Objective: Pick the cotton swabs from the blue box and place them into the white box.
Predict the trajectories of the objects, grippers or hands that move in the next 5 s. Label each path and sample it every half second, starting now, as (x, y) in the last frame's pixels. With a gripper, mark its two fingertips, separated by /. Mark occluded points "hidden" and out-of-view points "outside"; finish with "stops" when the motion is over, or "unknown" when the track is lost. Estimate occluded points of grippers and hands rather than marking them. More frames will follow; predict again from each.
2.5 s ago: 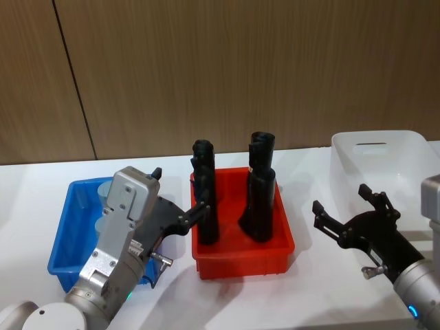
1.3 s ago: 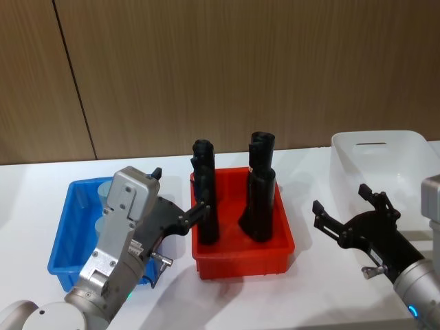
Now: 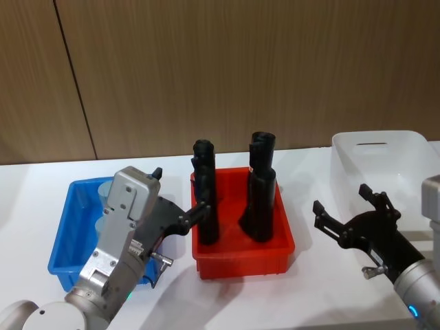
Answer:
robot's left gripper: (158, 175)/(203, 196) (151, 177)/(196, 196) (136, 182)/(180, 197) (115, 190)/(159, 200) (99, 202)/(142, 208) (102, 204)/(143, 209) (111, 203)/(150, 208) (103, 210)/(143, 213) (99, 216)/(138, 218) (88, 222)/(129, 224) (83, 225)/(123, 227)

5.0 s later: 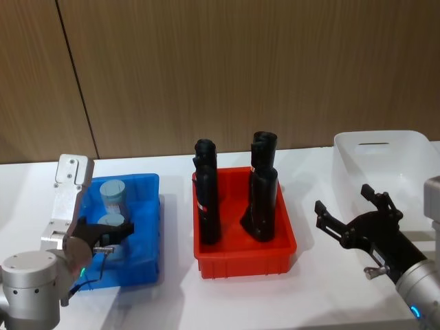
cotton swab jar with light blue lid: (112, 238) (112, 238) (112, 238) (115, 237) (116, 226) (142, 196) (180, 179) (215, 184) (261, 199) (294, 211) (300, 213)
robot's left gripper: (83, 225)/(123, 227) (87, 229)/(127, 231) (94, 227)/(132, 230) (101, 228)/(127, 230) (101, 217)/(128, 221) (124, 184)/(151, 192) (161, 164)/(189, 177) (201, 165)/(227, 182) (249, 177)/(272, 200) (287, 186)/(307, 213) (299, 189)/(318, 218)

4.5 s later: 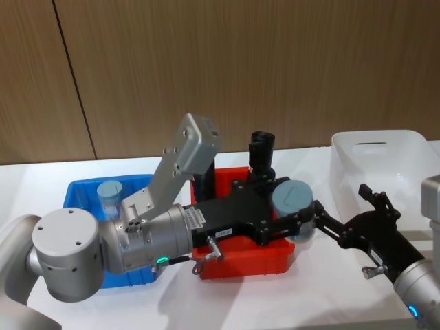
cotton swab jar with light blue lid: (294, 211) (300, 213) (305, 216) (305, 217) (297, 217) (277, 215) (260, 211) (252, 206) stops
robot's left gripper: (287, 186)/(307, 213) (299, 189)/(318, 218) (302, 191)/(322, 220) (301, 189)/(321, 219) (296, 190)/(316, 219) (272, 190)/(294, 219) (249, 183)/(272, 212) (243, 180)/(266, 208) stops
robot's right gripper: (316, 203)/(360, 187) (316, 203)/(360, 187) (316, 203)/(360, 187) (316, 203)/(360, 187) (316, 203)/(360, 187) (316, 203)/(360, 187) (316, 203)/(360, 187) (316, 203)/(360, 187) (314, 209)/(357, 190) (317, 217)/(359, 195) (307, 224)/(345, 197)

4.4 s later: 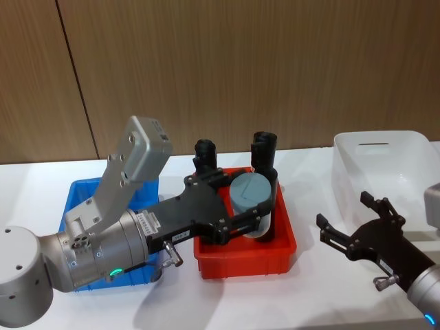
robot's right gripper: (317, 216)/(359, 194) (310, 223)/(349, 197) (289, 230)/(323, 199) (267, 240)/(298, 202) (253, 242)/(283, 200) (244, 241)/(274, 200) (241, 238)/(272, 199) (242, 235)/(273, 197) (243, 232)/(275, 195) (240, 231)/(271, 194) (237, 224)/(259, 197)

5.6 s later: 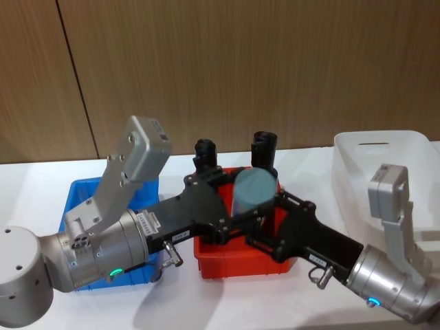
cotton swab jar with light blue lid: (253, 200) (257, 211) (263, 212) (272, 208) (297, 190) (327, 173) (356, 170) (378, 198) (391, 209) (398, 209) (399, 211)
robot's left gripper: (240, 178)/(263, 207) (235, 174)/(268, 216) (234, 173)/(268, 215) (234, 173)/(268, 215) (234, 173)/(268, 215) (234, 173)/(268, 215) (234, 173)/(268, 215) (234, 173)/(268, 215) (234, 173)/(268, 215) (234, 173)/(268, 215) (223, 170)/(259, 208)
robot's right gripper: (235, 218)/(256, 193) (234, 214)/(255, 189) (234, 213)/(255, 188) (246, 205)/(268, 182) (273, 186)/(295, 167) (303, 165)/(326, 150) (333, 154)/(357, 143) (356, 154)/(383, 146) (360, 156)/(396, 147) (362, 157)/(398, 148) (357, 162)/(393, 152)

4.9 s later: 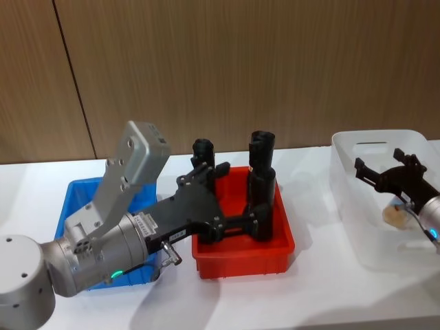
robot's left gripper: (227, 171)/(263, 210) (205, 169)/(244, 201) (182, 170)/(224, 196) (161, 175)/(205, 196) stops
robot's right gripper: (358, 160)/(395, 151) (347, 172)/(385, 161) (335, 184)/(374, 171) (323, 196)/(365, 181) (316, 203)/(360, 187) (316, 203)/(360, 187) (314, 201)/(358, 185) (301, 196)/(340, 177) (288, 189)/(321, 169) (279, 179)/(308, 160) (267, 177)/(293, 160)

